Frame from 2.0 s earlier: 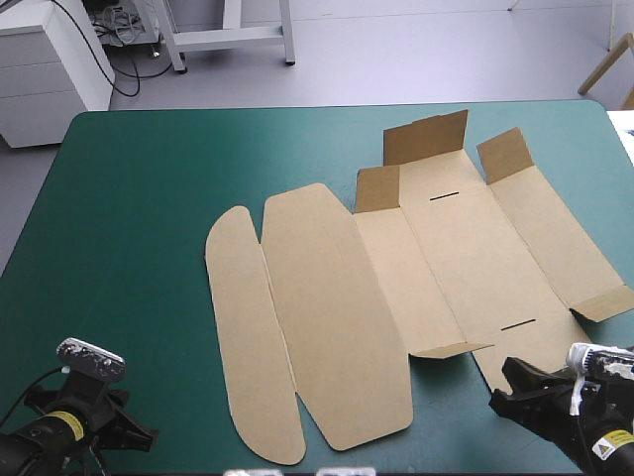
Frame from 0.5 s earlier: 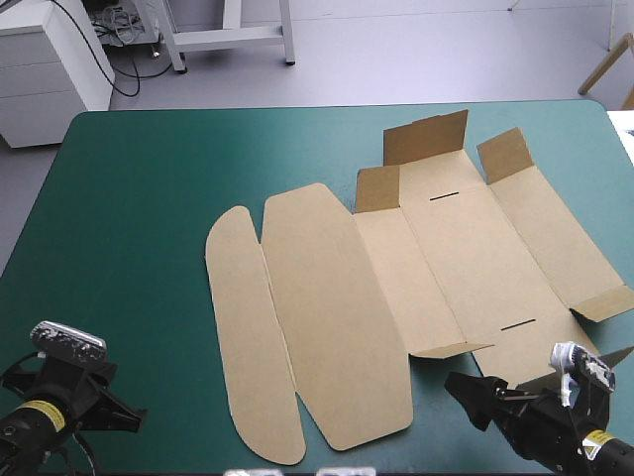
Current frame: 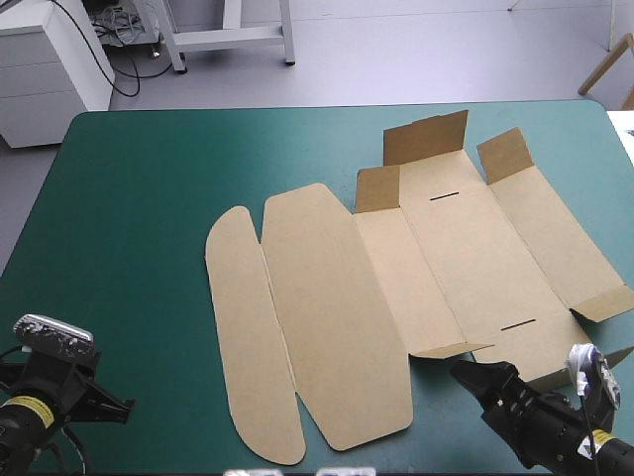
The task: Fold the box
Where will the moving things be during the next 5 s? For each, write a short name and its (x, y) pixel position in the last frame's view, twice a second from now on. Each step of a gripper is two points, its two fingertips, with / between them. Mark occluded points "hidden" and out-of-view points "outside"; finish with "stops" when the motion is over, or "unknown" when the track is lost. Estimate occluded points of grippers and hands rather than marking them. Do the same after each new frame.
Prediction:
brown cardboard box: (414, 288) (414, 288) (414, 288) (414, 288) (414, 288) (414, 288) (414, 288) (371, 290) (370, 277) (375, 262) (375, 272)
left gripper: (84, 372)/(111, 406) (103, 354)/(125, 399) (104, 352)/(126, 399) (107, 350)/(127, 397) (108, 349)/(129, 397) (109, 347)/(130, 396) (108, 349)/(129, 397) (108, 349)/(129, 397) (108, 348)/(129, 396) (109, 347)/(130, 395) (113, 340)/(134, 391)
right gripper: (452, 368)/(482, 413) (460, 349)/(491, 400) (449, 332)/(480, 383) (445, 322)/(477, 374) (441, 320)/(474, 371) (438, 322)/(471, 371) (428, 335)/(446, 360) (431, 342)/(437, 348) (443, 315)/(446, 320) (455, 284)/(457, 289) (456, 274)/(458, 279)

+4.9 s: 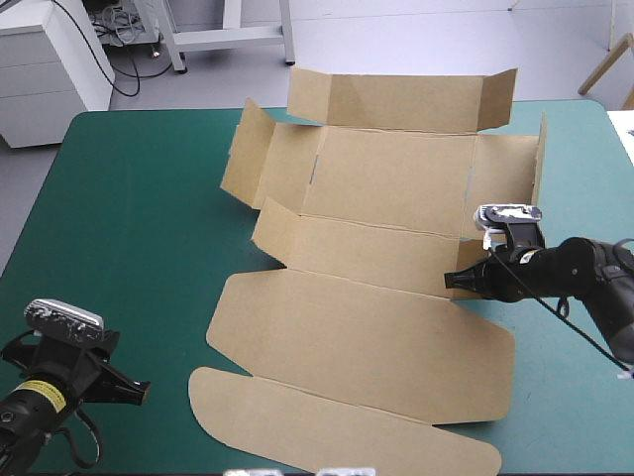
brown cardboard box: (375, 272) (372, 272) (354, 280) (335, 289) (321, 297) (321, 306) (321, 314) stops
left gripper: (112, 342)/(133, 392) (124, 327)/(142, 383) (132, 324)/(151, 380) (140, 321)/(160, 378) (146, 319)/(166, 376) (146, 319)/(166, 376) (145, 319)/(166, 376) (142, 318)/(163, 375) (140, 307)/(162, 356) (148, 273)/(169, 309) (128, 245)/(140, 267)
right gripper: (458, 279)/(460, 284) (445, 235)/(448, 239) (405, 226)/(408, 227) (365, 218)/(367, 215) (333, 212)/(334, 205) (327, 212)/(329, 197) (321, 212)/(325, 189) (355, 205)/(363, 175) (419, 193)/(435, 164) (476, 224)/(496, 198) (501, 289)/(520, 261)

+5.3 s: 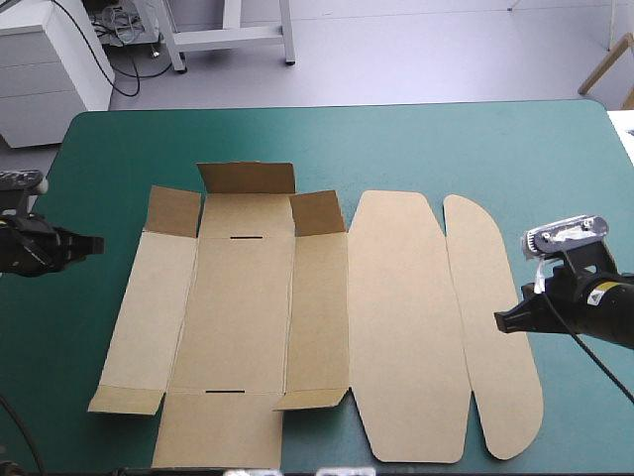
brown cardboard box: (321, 317) (321, 317) (321, 317) (321, 317) (321, 317) (321, 317) (321, 317) (330, 316) (353, 313) (363, 310) (364, 310)
left gripper: (95, 241)/(99, 249) (53, 247)/(29, 272) (74, 265)/(18, 294) (105, 306)/(55, 334) (122, 331)/(75, 358) (138, 331)/(95, 354) (159, 332)/(120, 351) (177, 337)/(141, 356) (194, 338)/(161, 357) (210, 338)/(178, 357) (215, 340)/(189, 357)
right gripper: (503, 320)/(523, 290) (506, 328)/(527, 294) (505, 324)/(526, 289) (503, 322)/(524, 286) (503, 320)/(524, 284) (502, 317)/(524, 280) (502, 316)/(524, 278) (502, 315)/(523, 277) (501, 313)/(522, 275) stops

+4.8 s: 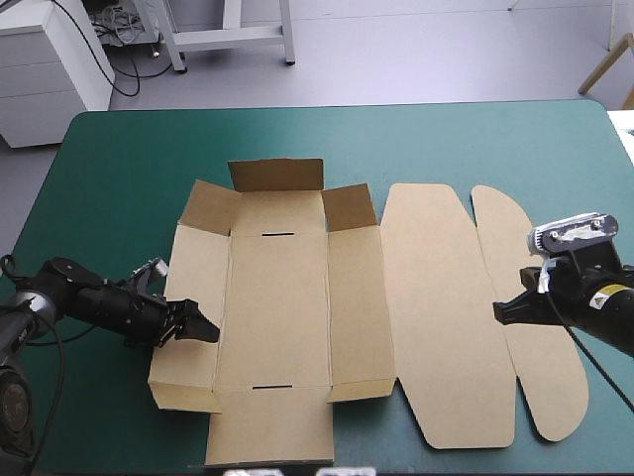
brown cardboard box: (364, 310) (365, 310) (365, 310) (356, 301) (346, 293) (358, 302) (374, 315) (381, 328) (378, 341) (355, 346) (352, 347)
left gripper: (218, 337)/(186, 358) (208, 346)/(195, 356) (205, 348)/(200, 352) (202, 310)/(198, 314) (200, 272)/(195, 275) (243, 238)/(240, 238) (295, 205)/(293, 200) (318, 198)/(317, 192) (310, 224)/(309, 217) (318, 234)/(319, 227) (320, 245)/(322, 238)
right gripper: (501, 310)/(521, 272) (501, 311)/(521, 272) (500, 314)/(520, 277) (499, 316)/(518, 277) (498, 317)/(516, 277) (502, 312)/(519, 268) (506, 306)/(523, 257) (507, 302)/(523, 251) (504, 301)/(519, 250) (501, 300)/(516, 250) (511, 291)/(522, 238)

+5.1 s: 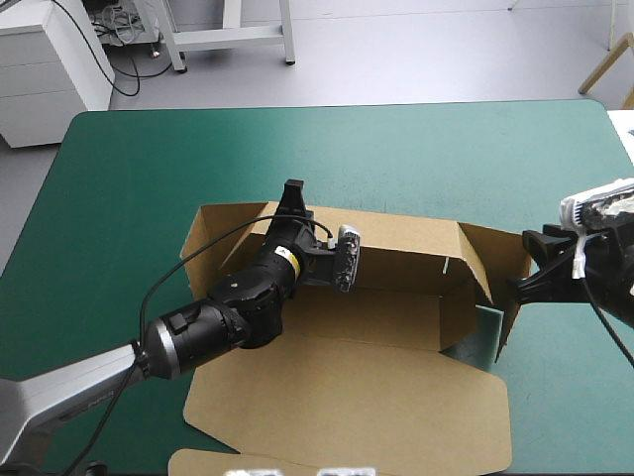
right gripper: (513, 289)/(524, 235) (513, 225)/(516, 192) (494, 186)/(499, 164) (482, 193)/(486, 171) (484, 226)/(488, 205) (483, 264)/(486, 242) (470, 292)/(471, 272) (456, 308)/(456, 297) (441, 315)/(440, 308) (426, 312)/(425, 304) (425, 309)/(432, 295)

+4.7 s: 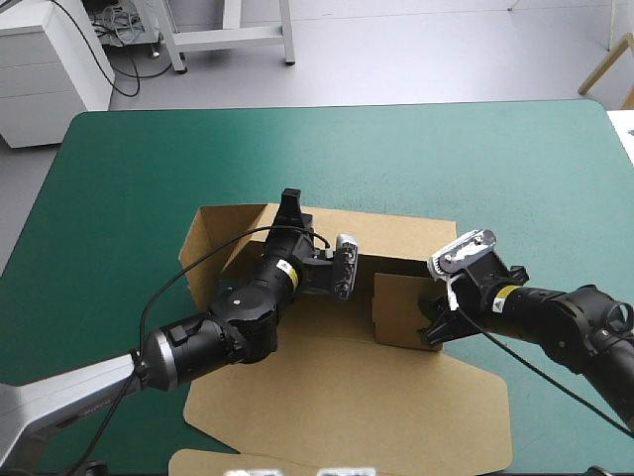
brown cardboard box: (343, 348) (339, 348) (337, 352) (336, 355) (348, 349) (361, 340) (367, 335) (371, 330) (365, 331) (367, 331) (365, 318)
left gripper: (319, 254)/(320, 247) (315, 254)/(316, 247) (336, 282)/(335, 250) (357, 311)/(354, 254) (359, 322)/(348, 261) (339, 268)/(321, 209) (235, 231)/(216, 179) (118, 200)/(98, 157) (111, 232)/(90, 191) (102, 240)/(79, 197) (99, 240)/(75, 197)
right gripper: (421, 309)/(420, 301) (428, 308)/(439, 291) (428, 305)/(438, 291) (428, 301)/(437, 291) (434, 295)/(443, 288) (438, 283)/(446, 278) (442, 275)/(450, 270) (445, 267)/(453, 263) (429, 249)/(437, 246) (426, 228)/(434, 226) (418, 199)/(426, 197)

